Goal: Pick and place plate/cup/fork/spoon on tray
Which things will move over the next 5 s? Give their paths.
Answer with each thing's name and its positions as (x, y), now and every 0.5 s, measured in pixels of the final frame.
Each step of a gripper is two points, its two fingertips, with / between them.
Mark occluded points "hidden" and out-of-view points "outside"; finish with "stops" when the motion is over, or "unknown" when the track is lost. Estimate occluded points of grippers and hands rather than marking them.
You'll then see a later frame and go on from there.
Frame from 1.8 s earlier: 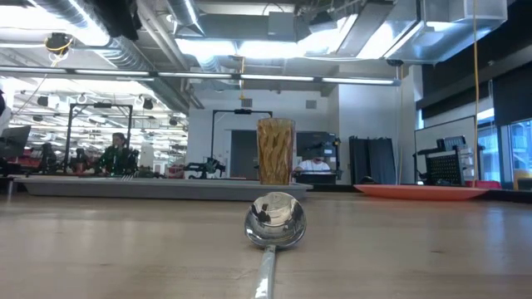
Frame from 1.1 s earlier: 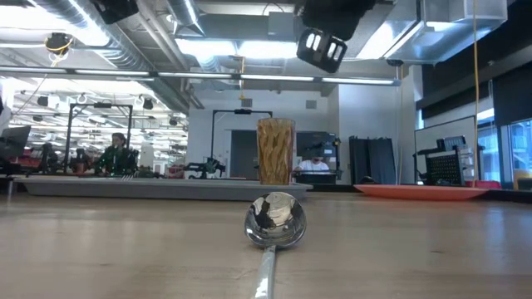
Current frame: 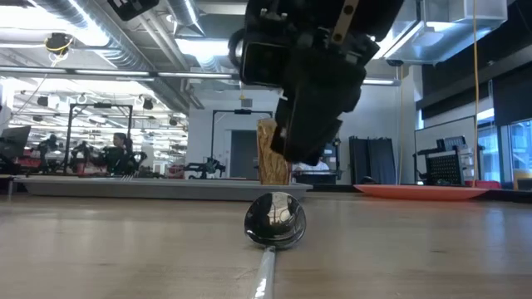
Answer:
metal spoon with orange handle: (273, 238) (273, 238) (273, 238) (273, 238) (276, 239) (272, 235) (182, 175) (141, 81) (124, 134) (107, 187) (99, 207)
robot's right gripper: (298, 145)/(294, 156) (289, 171)/(285, 183) (275, 160)/(273, 171) (283, 169)/(281, 179) (290, 205)/(289, 215) (273, 207)/(273, 208) (218, 110)/(218, 110) (190, 71)/(190, 71) (184, 122)/(184, 122) (170, 173)/(170, 173) (163, 170)/(165, 173)

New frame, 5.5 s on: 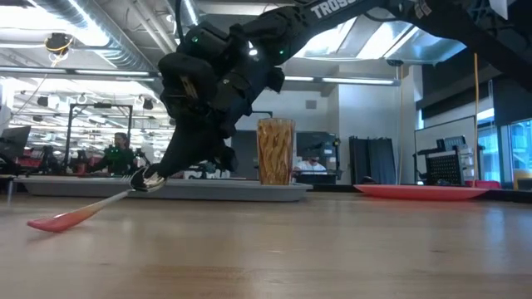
metal spoon with orange handle: (98, 205) (102, 206) (114, 190) (130, 190) (149, 207) stops
robot's left gripper: outside outside outside outside outside outside (112, 47)/(109, 45) (139, 87)/(138, 86) (137, 94)/(137, 94) (127, 117)/(128, 114) (142, 152)/(144, 150)
robot's right gripper: (163, 171)/(163, 172) (163, 173)/(165, 176) (163, 190)/(164, 191) (154, 188)/(158, 193) (147, 126)/(151, 132) (190, 36)/(193, 42) outside outside outside outside outside

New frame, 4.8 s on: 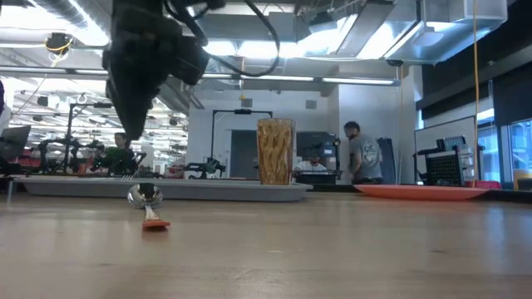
metal spoon with orange handle: (149, 207) (149, 207) (149, 207) (157, 208) (165, 208) (162, 203) (150, 169) (150, 114) (149, 131) (112, 159) (115, 171)
robot's left gripper: (134, 140)/(135, 137) (146, 167)/(148, 166) (147, 174)/(147, 173) (148, 191)/(149, 191) (147, 191)/(148, 191) (131, 189)/(131, 189) (116, 142)/(116, 142) (128, 99)/(128, 99) (144, 112)/(144, 112) (130, 131)/(130, 131) (131, 155)/(131, 155)

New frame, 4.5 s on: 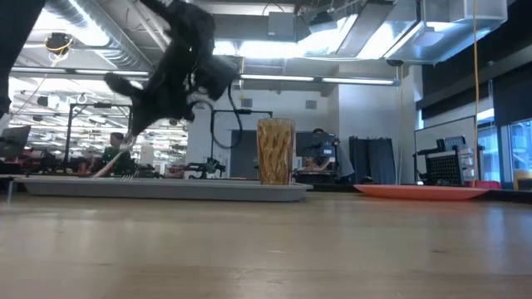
metal spoon with orange handle: (112, 159) (115, 171) (119, 180) hidden hidden (131, 181) stops
robot's left gripper: (130, 131)/(130, 131) (131, 155)/(131, 155) (135, 173)/(135, 173) (143, 178)/(143, 178) (140, 179)/(140, 179) (143, 175)/(140, 175) (147, 166)/(145, 166) (155, 179)/(155, 179) (134, 190)/(134, 190) (124, 188)/(124, 188) (118, 184)/(118, 184)

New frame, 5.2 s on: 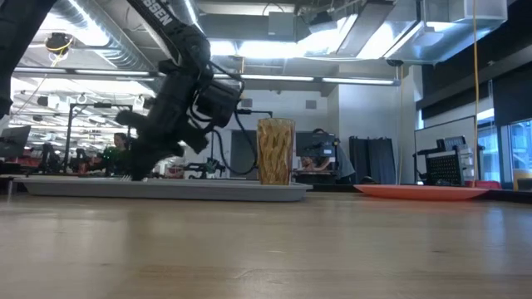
red plastic plate: (421, 192) (421, 192) (421, 192) (421, 192) (421, 192) (421, 192) (421, 192) (421, 192) (422, 192) (431, 187) (416, 167)
robot's left gripper: (131, 182)/(131, 182) (127, 188)/(127, 188) (115, 192)/(115, 192) (146, 170)/(146, 170) (190, 66)/(190, 66) outside outside (165, 8)/(165, 8) (168, 17)/(168, 17) stops
robot's right gripper: outside outside outside outside outside (376, 27)/(378, 31) (392, 132)/(401, 129) (383, 178)/(390, 173) (395, 193)/(401, 187) (404, 198)/(404, 197) (396, 156)/(397, 156)

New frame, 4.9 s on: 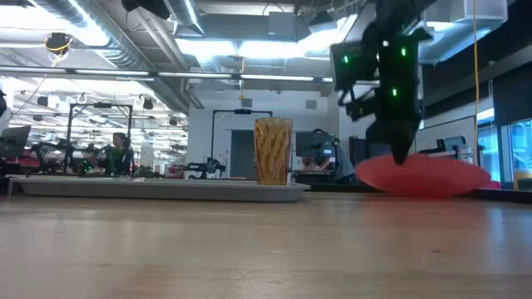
red plastic plate: (422, 175) (377, 117) (325, 67) (249, 51) (186, 55) (182, 133) (194, 159) (197, 162) (199, 176) (199, 183) (199, 183)
robot's left gripper: (168, 17)/(168, 17) (168, 17)/(168, 17) (165, 16)/(165, 16) (160, 20)/(160, 20) (142, 12)/(142, 12) outside outside outside outside outside (110, 51)/(110, 51)
robot's right gripper: (397, 165)/(397, 165) (385, 92)/(386, 91) (323, 35)/(323, 34) (257, 29)/(257, 29) (213, 31)/(212, 31) (200, 106)/(200, 106) (207, 149)/(207, 149) (208, 153)/(208, 153) (208, 170)/(207, 169) (216, 164)/(215, 162) (226, 58)/(226, 58)

